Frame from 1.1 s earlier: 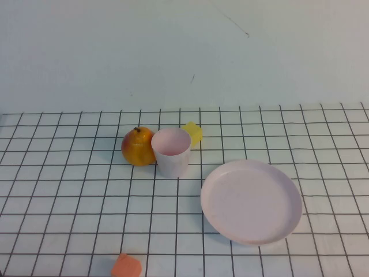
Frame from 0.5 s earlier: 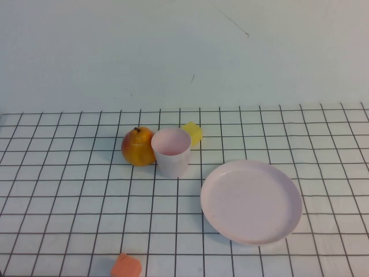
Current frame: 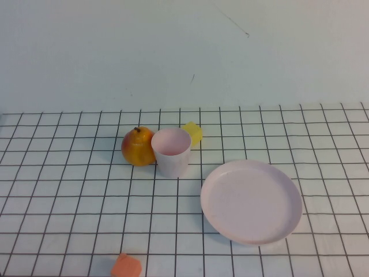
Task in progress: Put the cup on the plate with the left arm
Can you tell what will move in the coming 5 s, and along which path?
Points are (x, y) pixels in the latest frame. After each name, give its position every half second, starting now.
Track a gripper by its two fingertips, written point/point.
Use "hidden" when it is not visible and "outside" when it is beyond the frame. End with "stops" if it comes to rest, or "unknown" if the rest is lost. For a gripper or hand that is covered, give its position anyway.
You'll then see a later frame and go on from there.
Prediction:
pink cup: (171, 152) (171, 152) (171, 152) (171, 152) (171, 152) (171, 152) (171, 152) (186, 150) (204, 148) (246, 187) (250, 195)
robot's left gripper: outside outside outside outside outside (113, 138)/(136, 138) (138, 133)/(161, 135) (150, 154)/(162, 154) (174, 140)/(175, 140) (234, 175)/(235, 175) (221, 146)/(236, 154)

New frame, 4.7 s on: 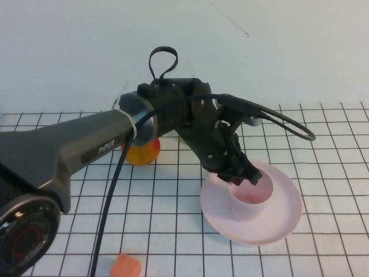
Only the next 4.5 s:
robot's left gripper: (237, 179)/(242, 181) (187, 68)/(190, 70) outside (96, 107)/(97, 107) (98, 158)/(98, 158) (94, 82)/(94, 82) (74, 149)/(74, 149) outside outside outside

